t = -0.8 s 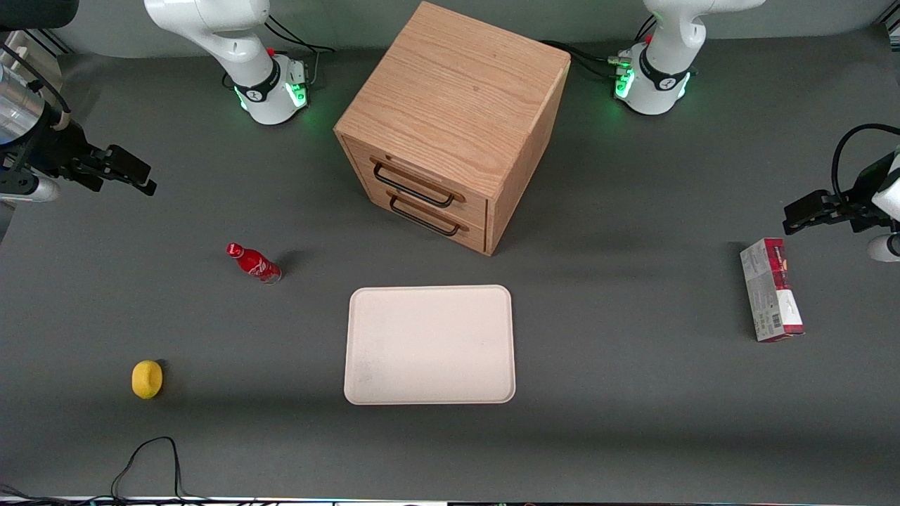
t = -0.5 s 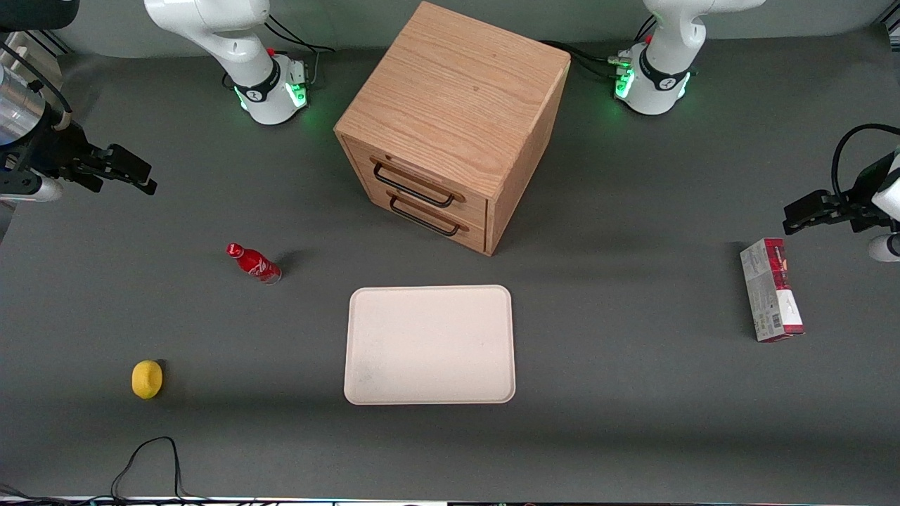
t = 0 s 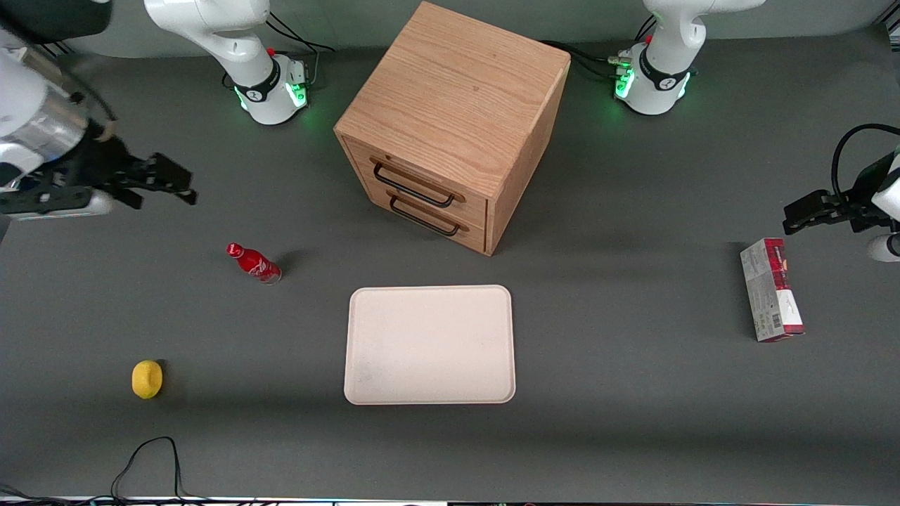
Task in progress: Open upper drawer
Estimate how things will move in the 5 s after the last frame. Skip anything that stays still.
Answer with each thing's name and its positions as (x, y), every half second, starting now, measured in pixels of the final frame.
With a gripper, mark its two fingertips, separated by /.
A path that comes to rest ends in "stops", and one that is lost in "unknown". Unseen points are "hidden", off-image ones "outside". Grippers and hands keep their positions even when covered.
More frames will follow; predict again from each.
upper wooden drawer with black handle: (440, 143) (440, 143) (440, 143) (440, 143) (440, 143) (434, 154) (419, 180) (403, 207) (392, 225) stops
left gripper: (194, 200)/(188, 180) (343, 143)/(333, 122) (391, 162)/(373, 140) (427, 179)/(404, 156) (427, 186)/(406, 168) (413, 201)/(394, 186) (379, 230)/(360, 214) (344, 258)/(325, 242) (292, 278)/(274, 259) (174, 253)/(167, 233) (136, 212)/(131, 195)

